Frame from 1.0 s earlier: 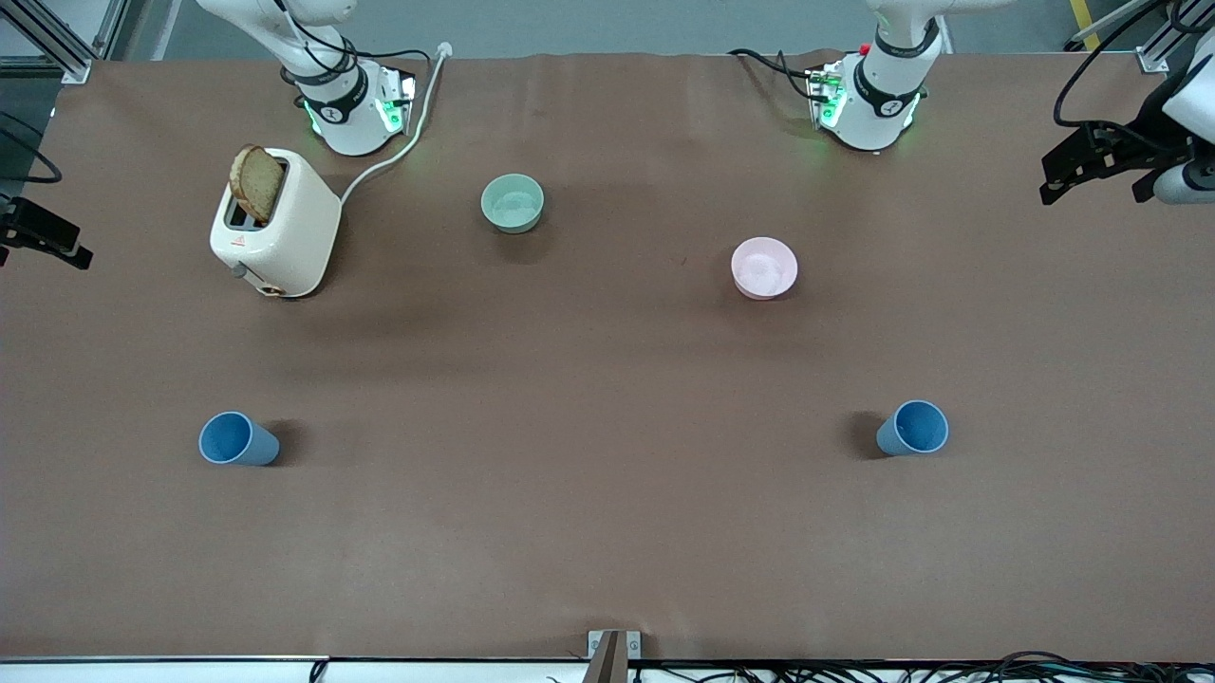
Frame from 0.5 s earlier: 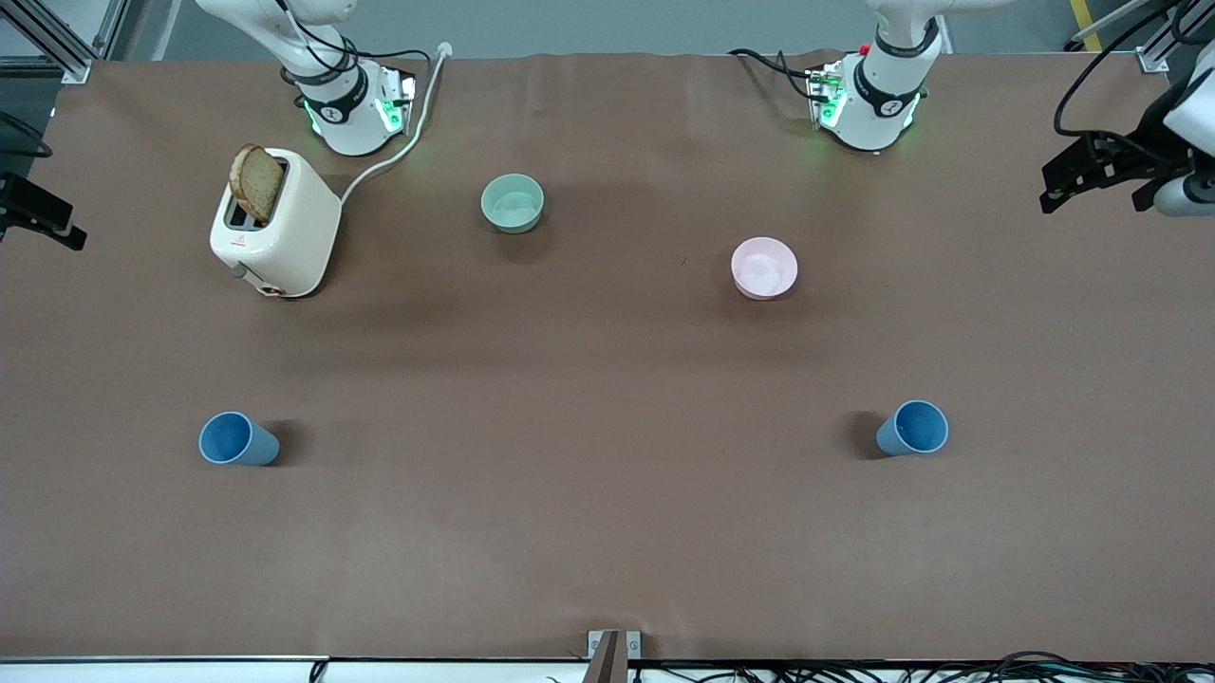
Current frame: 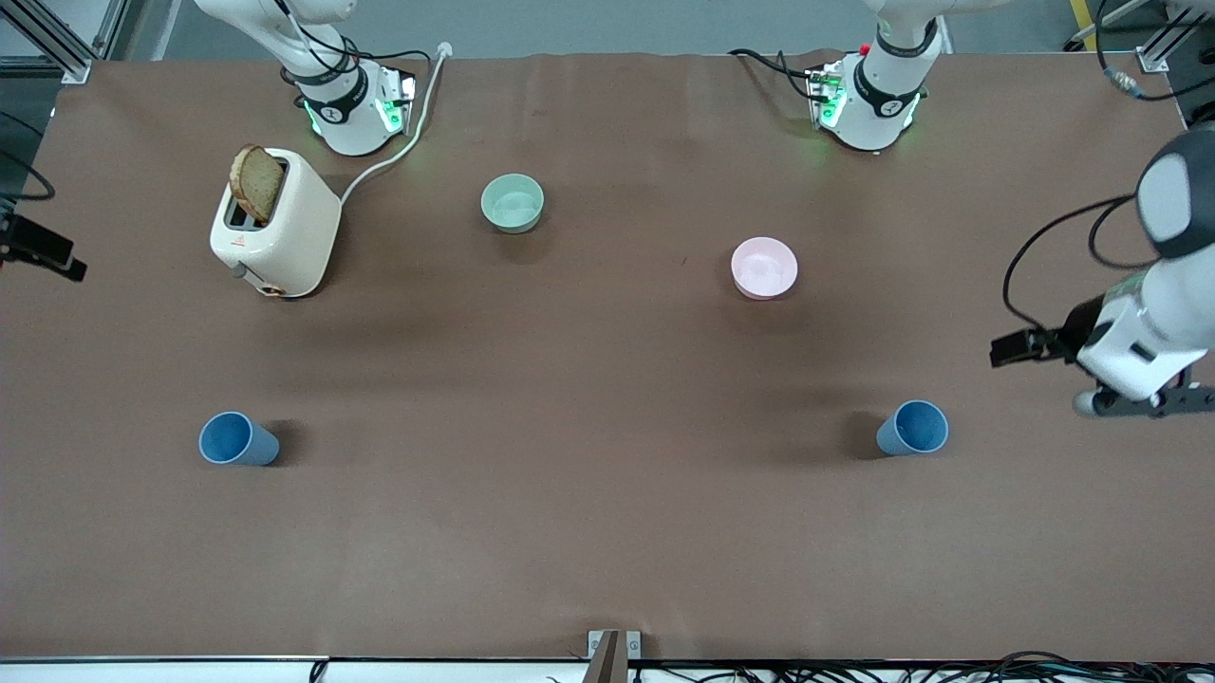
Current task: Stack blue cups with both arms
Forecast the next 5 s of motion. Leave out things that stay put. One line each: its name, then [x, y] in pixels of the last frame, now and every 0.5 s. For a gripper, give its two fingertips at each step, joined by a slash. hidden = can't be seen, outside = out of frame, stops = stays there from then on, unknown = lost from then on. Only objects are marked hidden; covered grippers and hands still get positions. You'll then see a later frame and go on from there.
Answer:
blue cup: [237, 440] [237, 440] [237, 440] [237, 440] [241, 440] [240, 444] [236, 434] [313, 396] [461, 352] [550, 338] [604, 343]
blue cup: [913, 429] [913, 429] [913, 429] [910, 428] [800, 404] [662, 370] [614, 368] stops
robot's left gripper: [997, 361]/[1064, 358] [950, 413]/[1006, 407] [933, 424]/[961, 421] [935, 426]/[938, 425] [820, 399]/[823, 398] [674, 348]/[677, 347] [630, 357]/[634, 356] [630, 389]/[666, 369] [817, 377]/[880, 354] [972, 306]/[1051, 294] [1055, 207]/[1147, 204]
robot's right gripper: [3, 271]/[81, 275] [42, 367]/[112, 371] [123, 427]/[180, 421] [175, 454]/[225, 437] [197, 462]/[229, 448] [216, 458]/[218, 457] [186, 445]/[188, 444] [277, 394]/[280, 394] [430, 349]/[432, 350] [523, 331]/[526, 332] [578, 335]/[580, 336]

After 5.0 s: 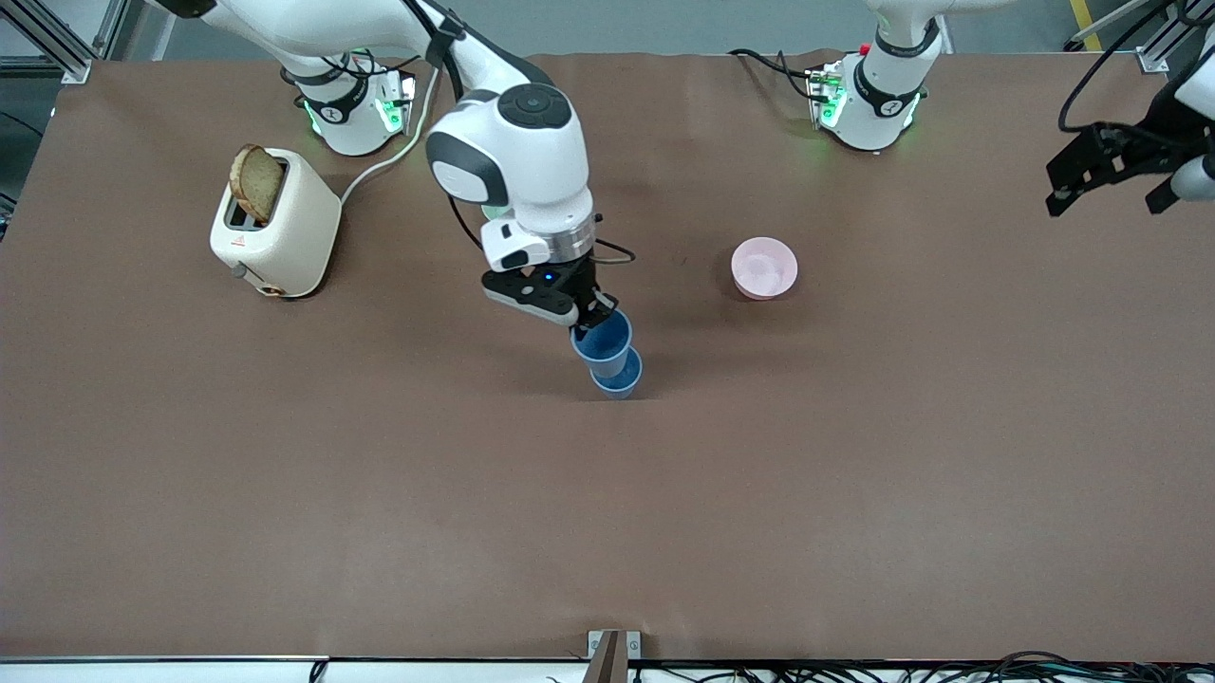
blue cup: [604, 343] [621, 336] [624, 337] [618, 344] [613, 348] [614, 349] [615, 360] stops
robot's left gripper: [1055, 208]/[1147, 205] [1026, 173]/[1112, 173] [1017, 179]/[1103, 181] stops
robot's right gripper: [577, 335]/[580, 336] [599, 328]/[601, 329] [599, 331]/[602, 331] [593, 340]/[595, 340] [587, 343]/[590, 343] [588, 342]/[590, 343] [591, 353]/[593, 354] [586, 353]/[601, 358] [536, 366]/[575, 379] [353, 328]/[417, 349] [133, 294]/[205, 307]

